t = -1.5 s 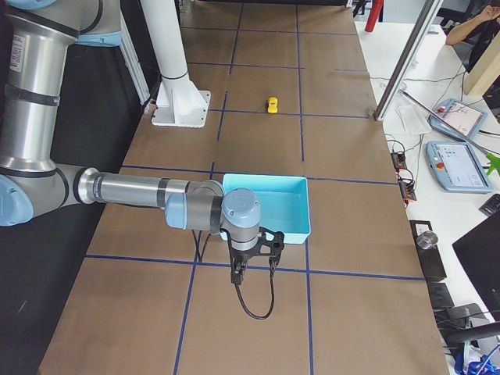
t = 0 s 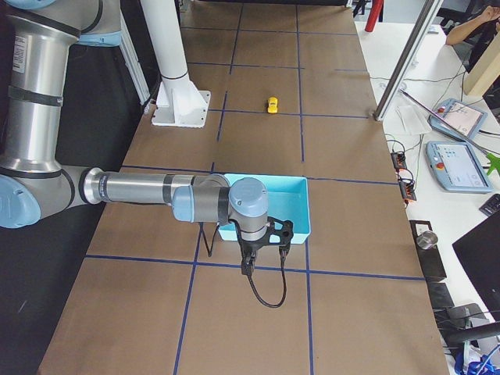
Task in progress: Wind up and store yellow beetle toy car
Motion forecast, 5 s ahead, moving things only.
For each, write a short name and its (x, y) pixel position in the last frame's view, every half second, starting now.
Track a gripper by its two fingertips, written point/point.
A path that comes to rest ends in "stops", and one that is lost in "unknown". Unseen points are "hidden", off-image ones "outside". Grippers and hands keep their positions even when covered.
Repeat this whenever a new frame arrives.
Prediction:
robot's left gripper: outside outside outside outside outside/(279, 2) (286, 9)/(276, 16) (282, 28)/(268, 32) (269, 49)/(253, 50) (264, 69)/(247, 69) (271, 85)/(254, 84) (275, 95)/(258, 94)
robot's right gripper: (256, 242)/(250, 270) (265, 229)/(262, 255) (270, 218)/(271, 243) (270, 218)/(270, 243) (264, 223)/(265, 249) (258, 228)/(260, 254) stops

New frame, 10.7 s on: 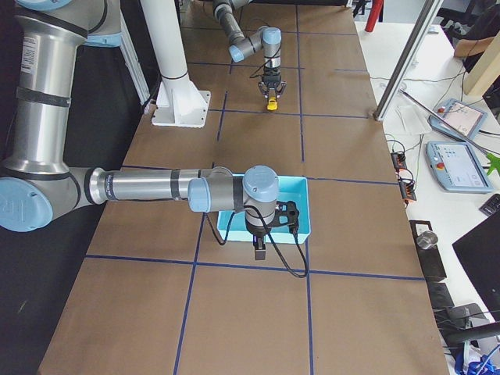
yellow beetle toy car: (272, 101) (271, 99) (270, 97) (270, 94) (270, 89) (270, 88) (269, 102) (269, 135) hidden hidden hidden
robot's left gripper: (275, 102)/(268, 102) (274, 102)/(267, 102) (273, 99)/(266, 99) (272, 94)/(266, 94) (272, 91)/(266, 91) (273, 83)/(265, 83) (277, 78)/(262, 77) (278, 75)/(263, 74) (279, 57)/(263, 58) (282, 41)/(267, 43) (286, 20)/(272, 25)

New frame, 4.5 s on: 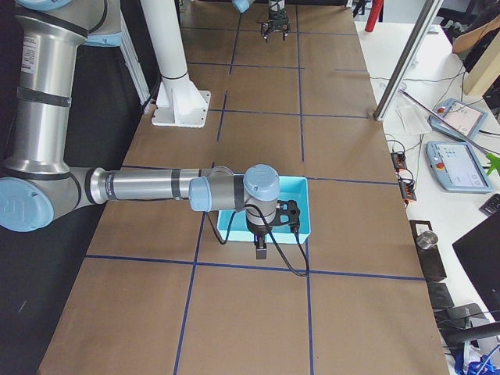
robot's left gripper: (283, 40)/(267, 42) (286, 19)/(272, 24) (288, 6)/(278, 13) outside/(282, 4) outside/(279, 0) outside outside stops
robot's right gripper: (258, 228)/(260, 254) (260, 229)/(262, 255) (259, 228)/(260, 254) (258, 201)/(261, 227) (267, 156)/(277, 178) (267, 125)/(281, 143) (255, 128)/(272, 143) (249, 137)/(269, 144) (244, 153)/(265, 154) (251, 152)/(272, 151) (258, 160)/(279, 158)

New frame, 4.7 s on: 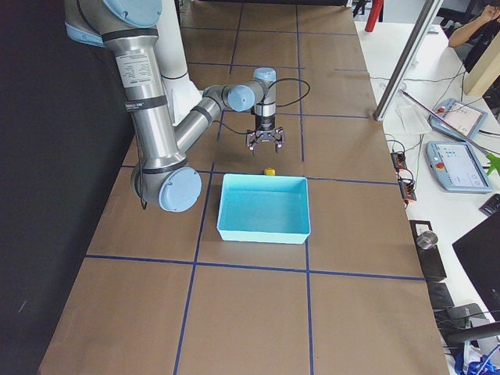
yellow beetle toy car: (270, 174) (270, 174) (270, 174) (270, 174) (270, 174) (270, 170) (271, 163) (270, 159) (266, 180) (262, 202) (258, 210)
robot's right gripper: (255, 155)/(275, 153) (259, 162)/(279, 161) (260, 167)/(281, 168) (262, 172)/(282, 173) (261, 176)/(281, 177) (266, 177)/(276, 177) (266, 162)/(276, 163) (264, 157)/(275, 158) (255, 188)/(267, 188) (255, 207)/(266, 208) (252, 209)/(263, 210)

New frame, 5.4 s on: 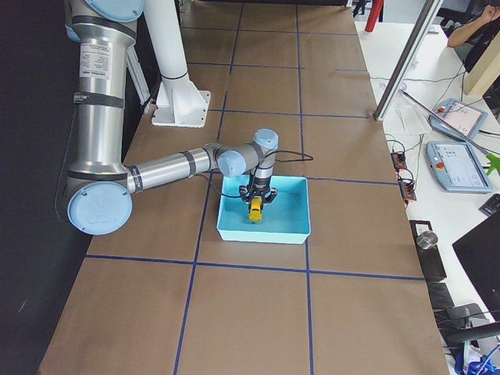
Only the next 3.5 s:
robot's right gripper: (250, 208)/(261, 208) (247, 206)/(264, 207) (254, 201)/(277, 204) (257, 219)/(281, 230) (246, 241)/(264, 263) (240, 245)/(237, 274) (242, 248)/(233, 276) (242, 249)/(233, 277)

